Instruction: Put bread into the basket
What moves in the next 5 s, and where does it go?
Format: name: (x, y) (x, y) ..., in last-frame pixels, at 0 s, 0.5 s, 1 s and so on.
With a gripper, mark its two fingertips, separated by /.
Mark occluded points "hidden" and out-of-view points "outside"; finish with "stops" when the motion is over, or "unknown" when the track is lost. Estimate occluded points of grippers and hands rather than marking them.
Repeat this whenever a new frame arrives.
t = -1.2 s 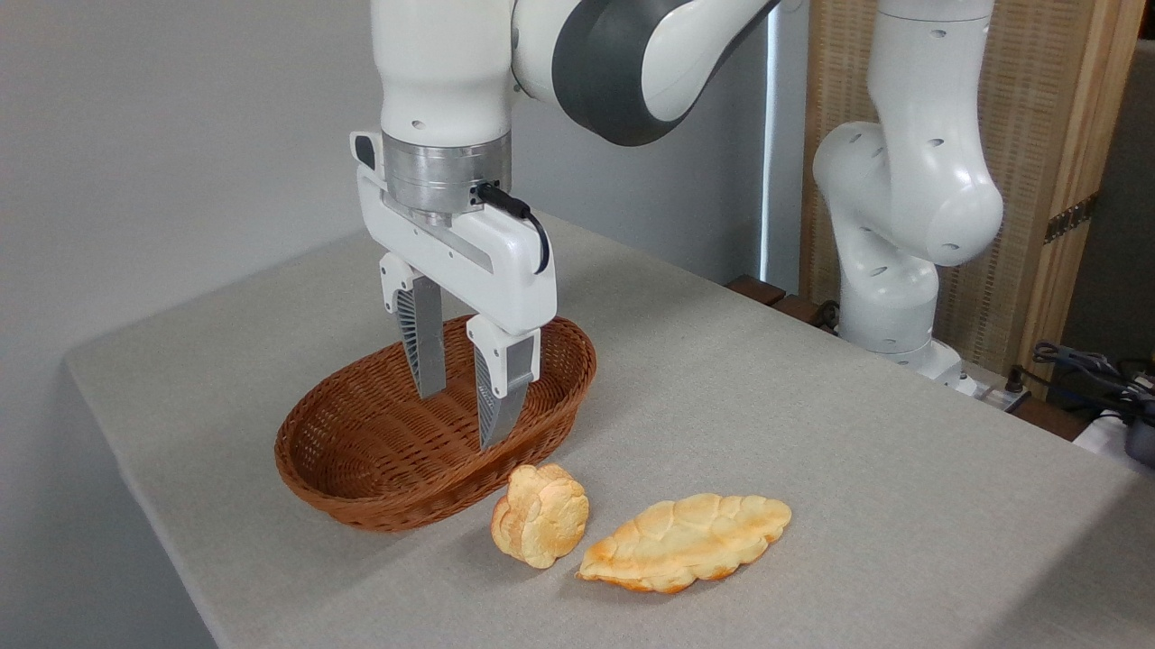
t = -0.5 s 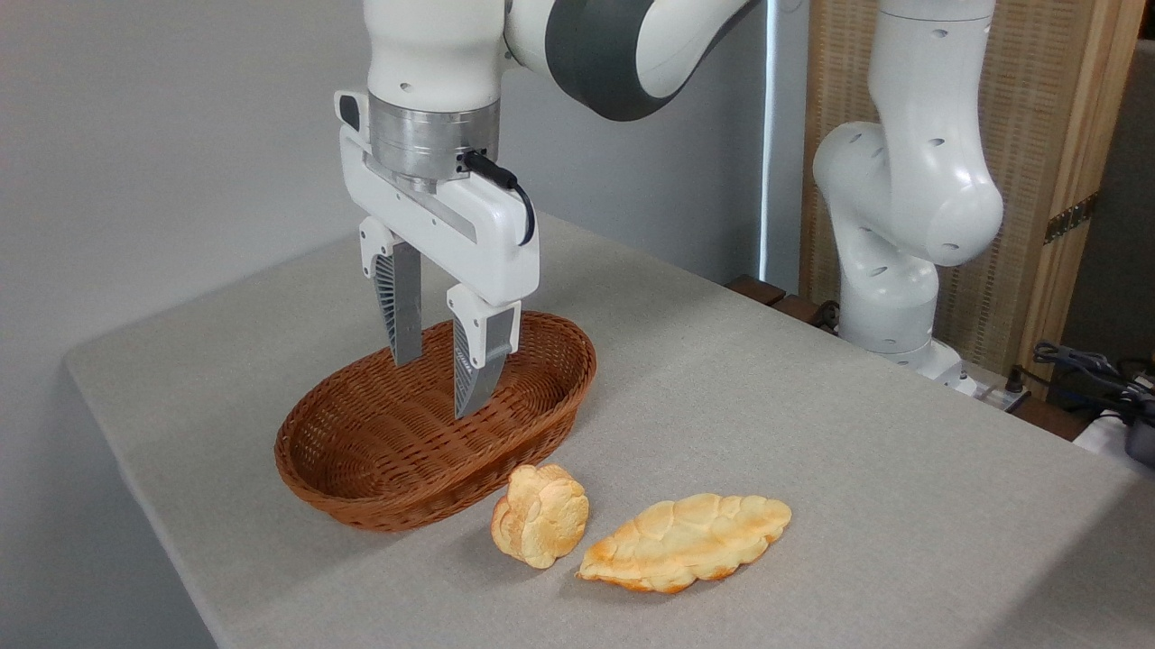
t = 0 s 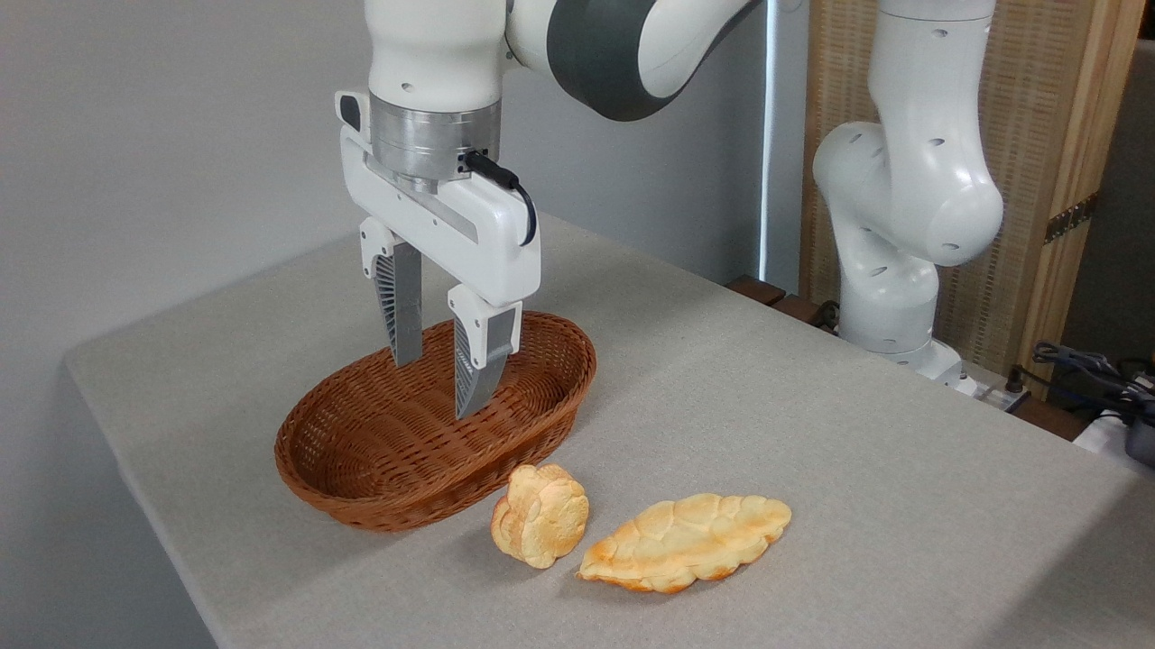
round knotted bread roll: (540, 516) (540, 516) (540, 516) (540, 516) (540, 516) (540, 516) (540, 516) (542, 518) (544, 522) (514, 504) (442, 454)
robot gripper: (406, 362)/(464, 416) (435, 369)/(493, 423) (464, 375)/(522, 430) (492, 394)/(550, 451) (518, 432)/(574, 491) (523, 459)/(577, 517) (523, 482)/(574, 540) (530, 496)/(570, 541) (538, 506)/(561, 533) (509, 487)/(531, 514) (439, 439)/(461, 466)

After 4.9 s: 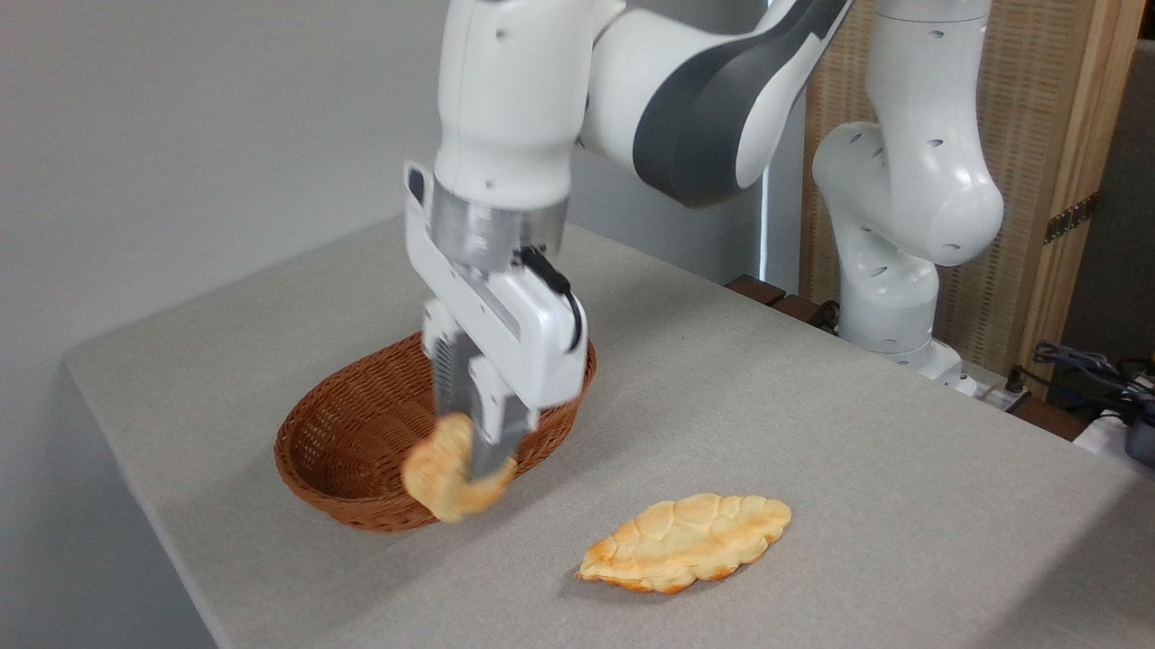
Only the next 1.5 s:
round knotted bread roll: (458, 469) (403, 425) (381, 427) (363, 429)
robot gripper: (455, 452)/(476, 480) (391, 387)/(420, 421) (365, 356)/(408, 402) (366, 362)/(412, 409)

